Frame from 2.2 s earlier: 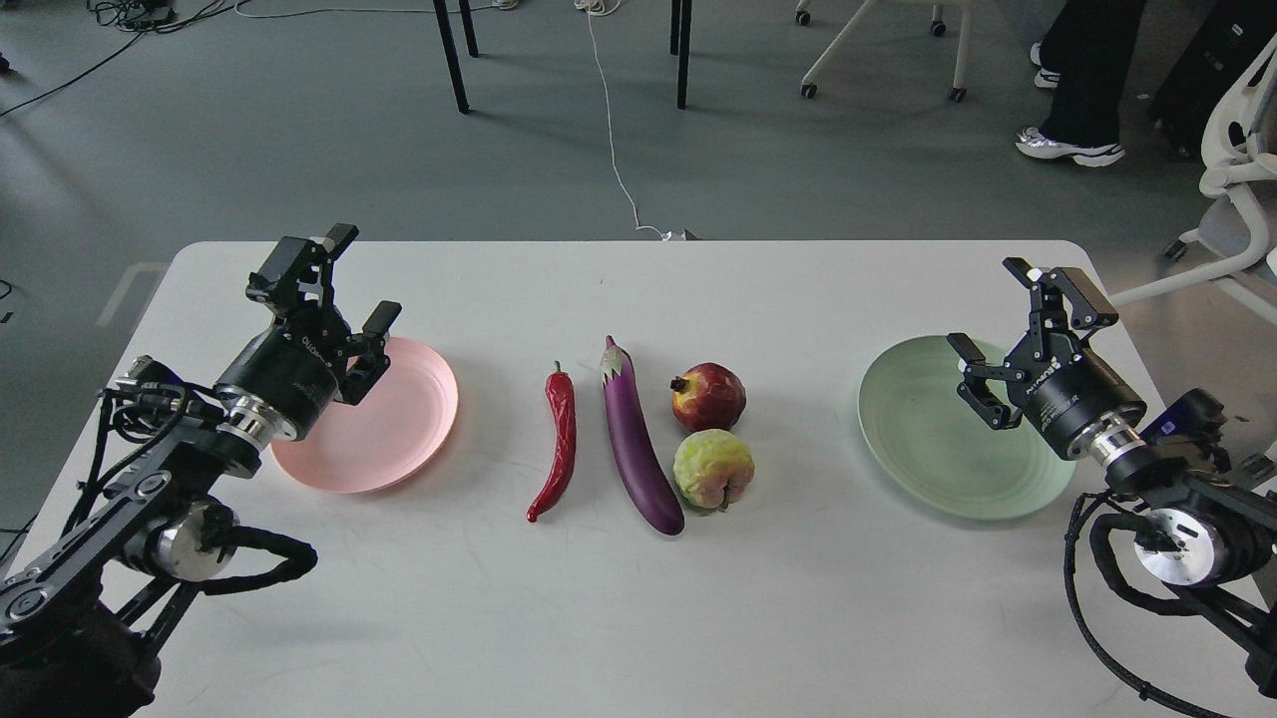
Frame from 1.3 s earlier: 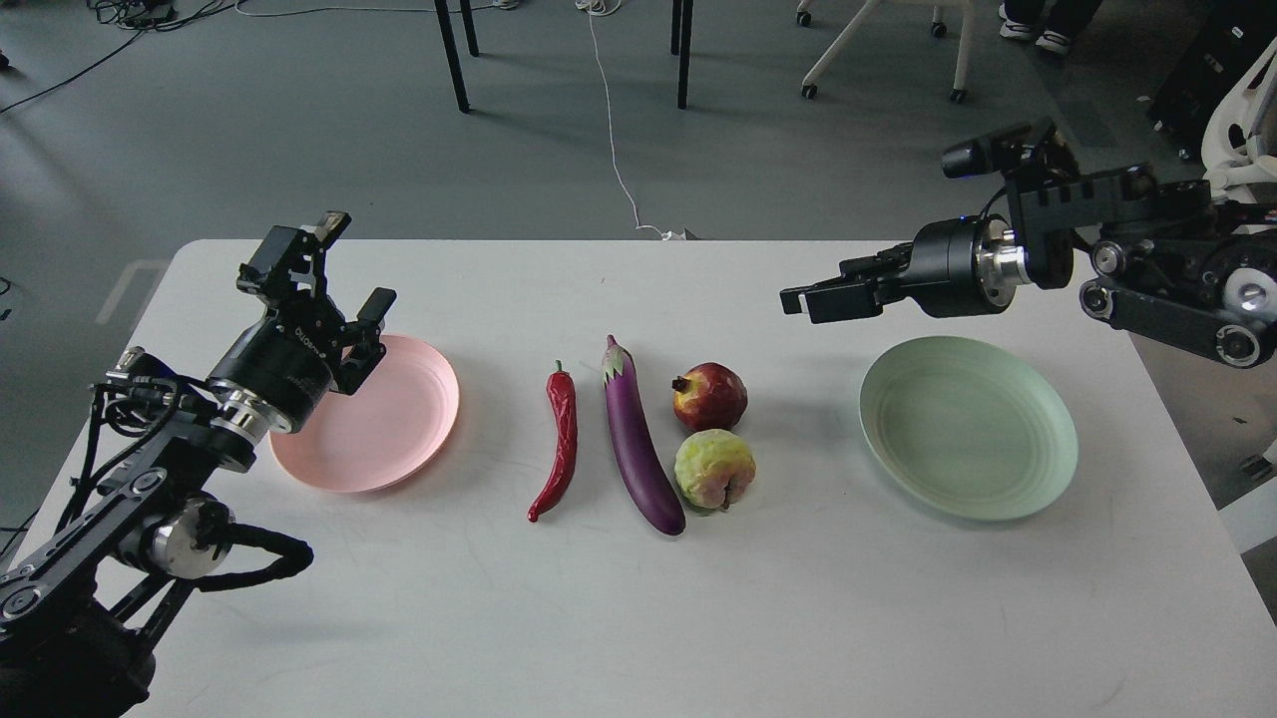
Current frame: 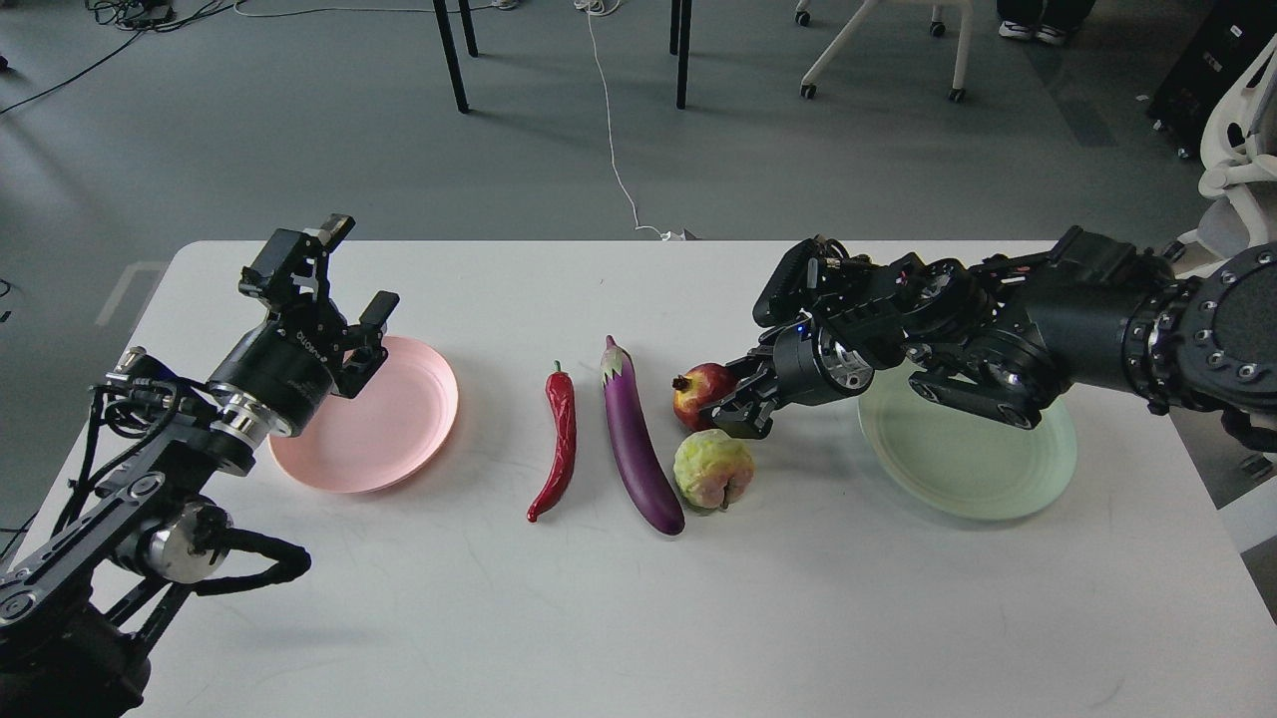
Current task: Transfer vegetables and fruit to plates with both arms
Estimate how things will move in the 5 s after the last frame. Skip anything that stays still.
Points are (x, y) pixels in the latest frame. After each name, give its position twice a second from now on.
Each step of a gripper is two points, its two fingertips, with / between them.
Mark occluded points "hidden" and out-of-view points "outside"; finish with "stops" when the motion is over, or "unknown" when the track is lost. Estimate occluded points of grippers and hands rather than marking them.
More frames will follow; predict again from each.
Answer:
red pomegranate: (708, 397) (810, 372) (993, 363) (988, 377) (996, 385) (996, 385) hidden (996, 385) stops
yellow-green fruit: (714, 471) (714, 471) (714, 471) (714, 471) (714, 471) (715, 470) (726, 437) (817, 395) (942, 416) (950, 436) (950, 437)
robot's left gripper: (343, 220)/(390, 291) (343, 213)/(391, 284) (355, 214)/(402, 285) (355, 211)/(401, 283) (353, 206)/(400, 278) (339, 200)/(386, 273) (337, 203)/(385, 276) (346, 208)/(393, 281) (350, 208)/(396, 281) (343, 196)/(378, 271) (569, 321)/(517, 317)
robot's right gripper: (713, 409)/(728, 383) (786, 292)/(804, 265) (994, 373)/(1018, 342) (972, 369)/(1017, 311) (749, 423)/(773, 351) (693, 491)/(711, 422) (710, 475)/(720, 441) (802, 369)/(817, 335) (941, 447)/(974, 391) (870, 292)/(926, 270) (1006, 158)/(961, 234)

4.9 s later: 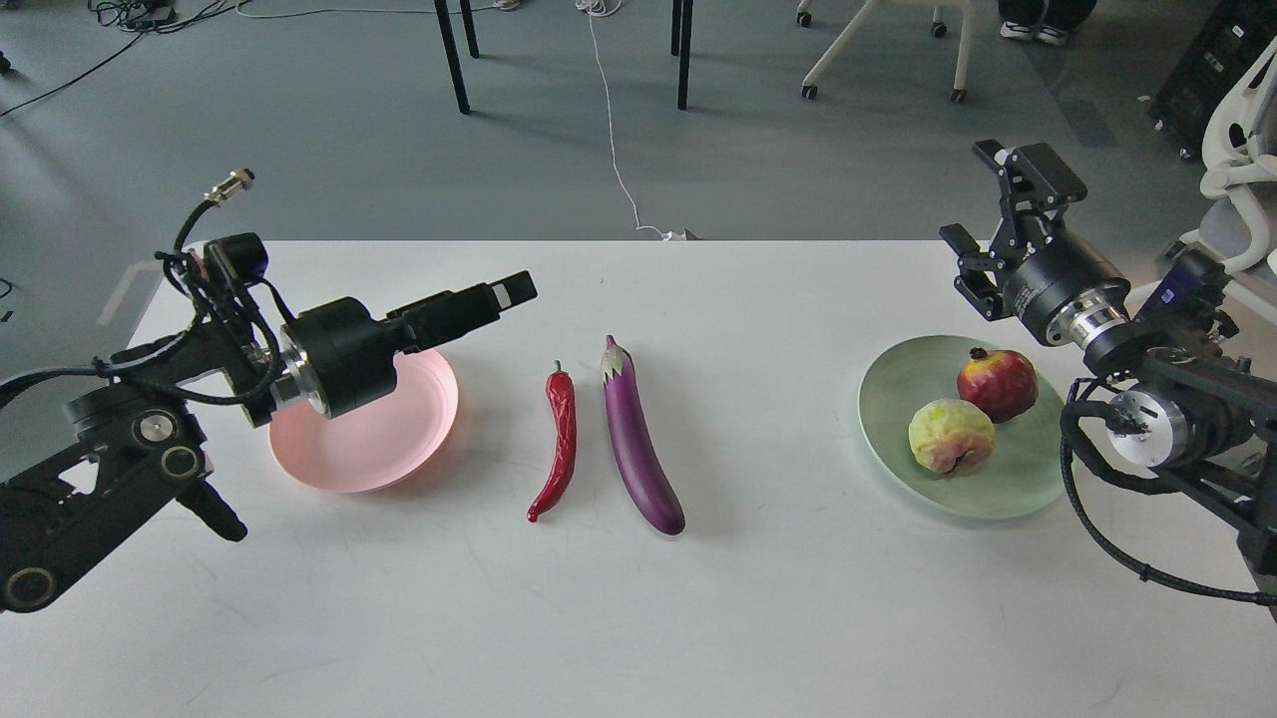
red chili pepper: (559, 441) (559, 441) (559, 441) (559, 441) (520, 415) (394, 340) (308, 404) (345, 417) stops
purple eggplant: (636, 437) (636, 437) (636, 437) (636, 437) (636, 437) (636, 437) (636, 437) (636, 437) (636, 437) (633, 438) (605, 430)
robot's left gripper: (523, 275)/(483, 297) (577, 367)/(515, 337) (586, 412)/(521, 393) (574, 427)/(554, 421) (558, 417)/(551, 416) (387, 324)/(375, 325) (346, 381)/(276, 392) (466, 304)/(400, 312) (647, 373)/(579, 373) (651, 414)/(585, 410) (614, 433)/(607, 432)
robot's right gripper: (982, 142)/(947, 219) (1039, 188)/(987, 261) (1040, 185)/(987, 259) (1053, 183)/(1000, 256) (1056, 184)/(1002, 258) (1055, 188)/(1002, 261) (1059, 188)/(1006, 261) (1061, 186)/(1008, 259) (1067, 196)/(1014, 269) stops

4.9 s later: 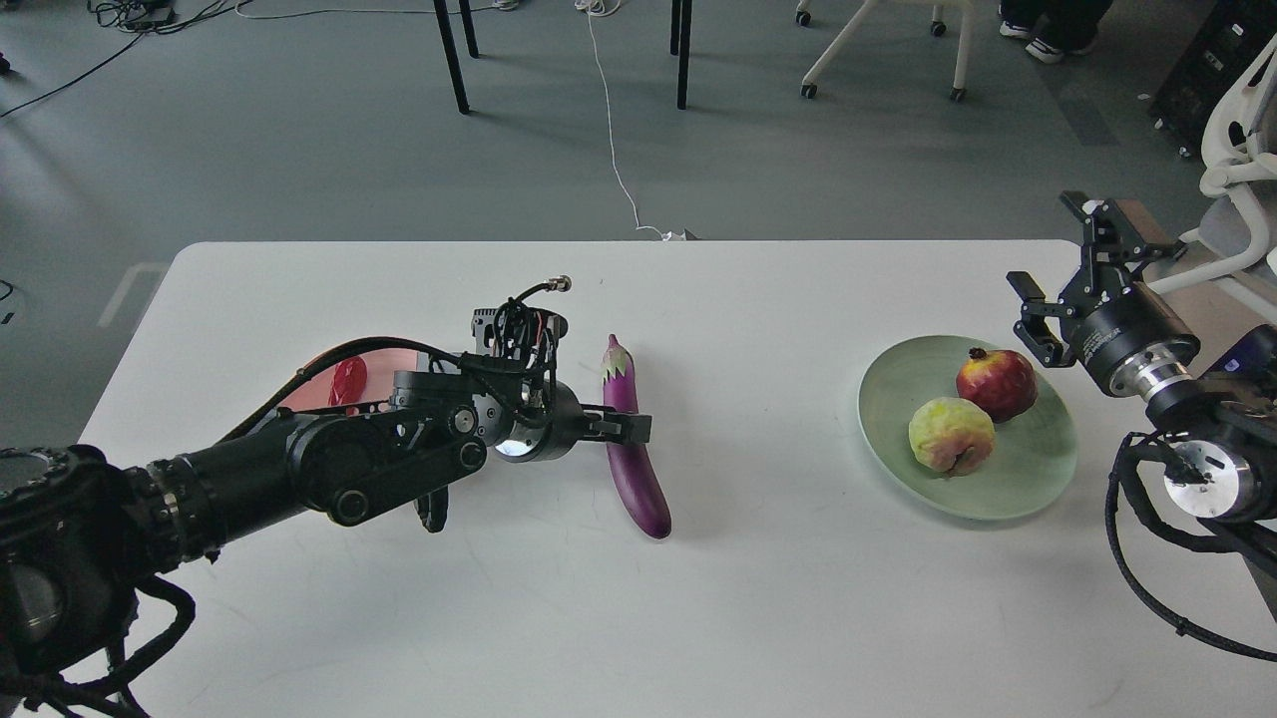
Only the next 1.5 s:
purple eggplant: (631, 439) (485, 390) (374, 383) (377, 407)
robot's left gripper: (620, 430)/(611, 429) (558, 382)/(551, 381) (403, 369)/(350, 371) (399, 322)/(328, 332)

